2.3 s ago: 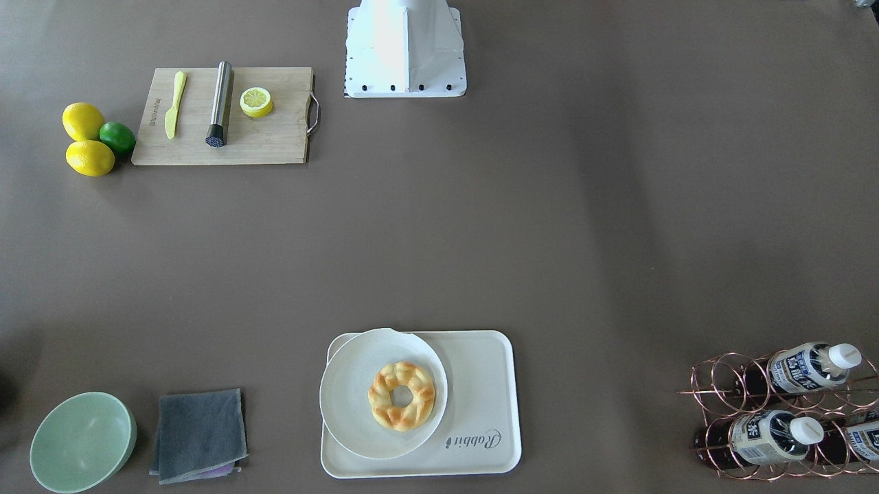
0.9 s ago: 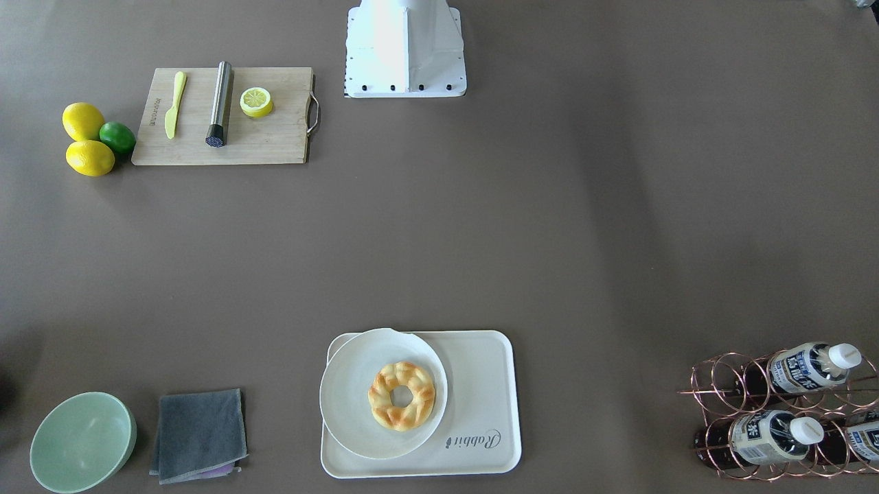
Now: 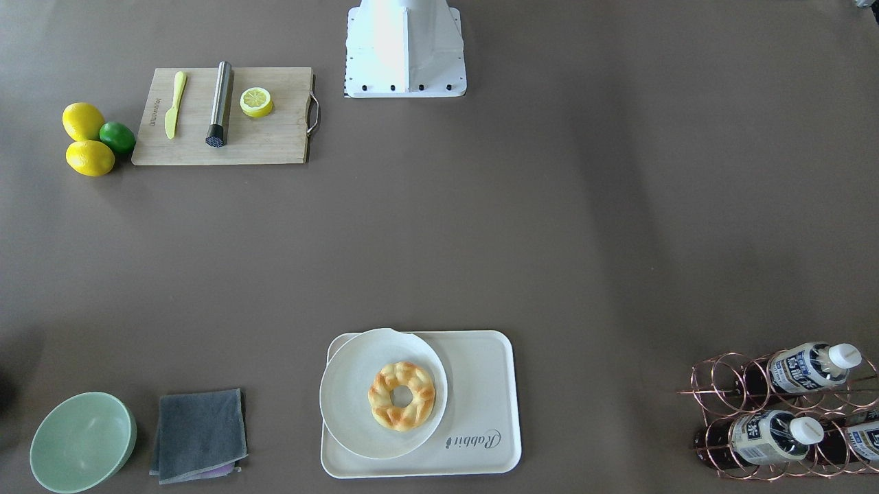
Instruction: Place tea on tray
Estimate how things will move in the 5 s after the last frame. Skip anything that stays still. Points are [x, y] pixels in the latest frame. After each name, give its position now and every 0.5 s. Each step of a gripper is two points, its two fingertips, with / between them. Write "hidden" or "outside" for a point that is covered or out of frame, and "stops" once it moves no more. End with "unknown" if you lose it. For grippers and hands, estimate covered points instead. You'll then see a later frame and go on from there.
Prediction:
robot's left gripper: outside outside outside outside outside/[828, 284] outside/[830, 335] [863, 358]/[805, 355] [857, 355]/[803, 352] [857, 356]/[812, 353] [863, 358]/[821, 356] [859, 363]/[832, 361]

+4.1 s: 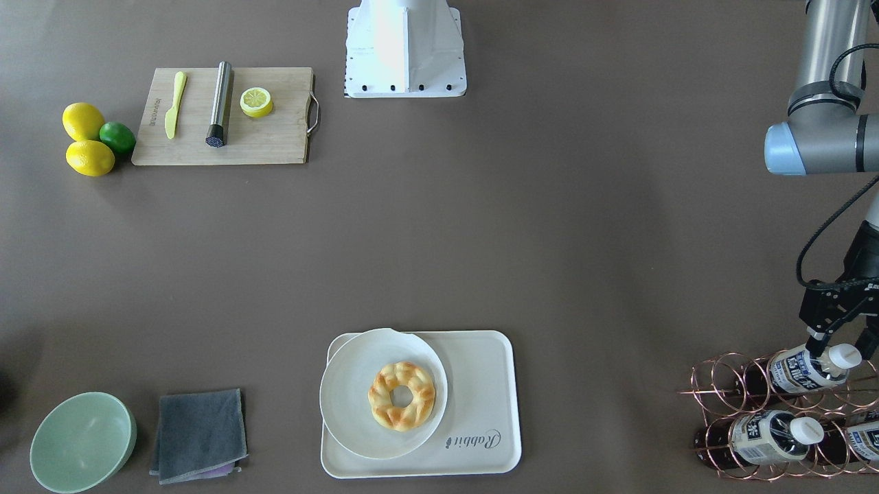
tea bottle with white cap: [794, 372] [800, 372] [806, 373] [817, 371] [842, 361] [815, 276] [727, 230] [597, 217] [467, 203] [447, 202] [443, 202]
robot's left gripper: [858, 357]/[813, 354] [864, 359]/[822, 356] [857, 363]/[835, 362] outside/[867, 362] outside outside [798, 196]/[774, 191] [579, 183]/[554, 179] [474, 164]/[452, 161] [450, 165]/[429, 163] [446, 165]/[426, 163]

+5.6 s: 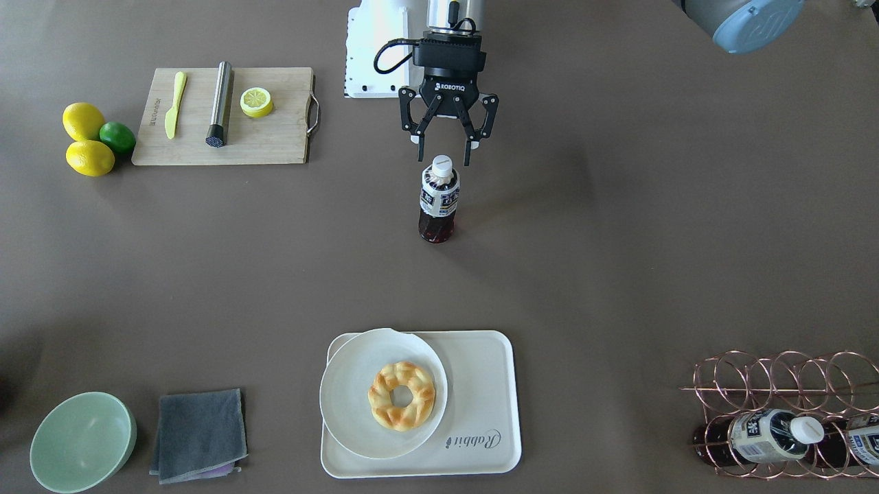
tea bottle with white cap: [438, 202] [438, 202] [438, 202] [438, 202] [438, 202] [441, 206] [444, 212] [465, 266] [485, 338] [486, 354] [487, 370]
robot's left gripper: [460, 166]/[427, 162] [504, 168]/[445, 161] [622, 197]/[559, 191] [732, 226]/[665, 216] [752, 236]/[688, 223] [756, 234]/[692, 221] [756, 234]/[692, 222] [761, 234]/[698, 222] [836, 232]/[772, 217] [868, 231]/[802, 215] [869, 234]/[803, 218]
robot's right gripper: outside [157, 185]/[95, 204] [354, 150]/[296, 164] [438, 133]/[381, 140] [464, 154]/[410, 158] [464, 168]/[416, 170] [453, 177]/[432, 178] [489, 224]/[465, 224] [508, 321]/[481, 319] [500, 367]/[475, 365] [504, 363]/[479, 361]

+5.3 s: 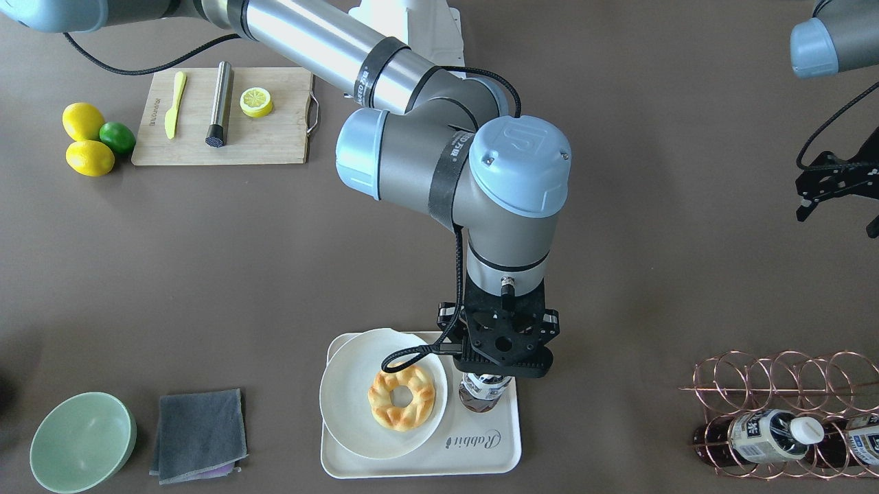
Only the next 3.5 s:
robot's left gripper: [869, 233]/[803, 218] [869, 233]/[803, 218] [870, 231]/[805, 217] outside/[842, 182] outside/[858, 145] outside/[868, 130] outside outside
robot's right gripper: [505, 361]/[480, 359] [510, 357]/[481, 355] [532, 334]/[468, 331] [425, 296]/[353, 302] [196, 257]/[125, 276] outside outside outside

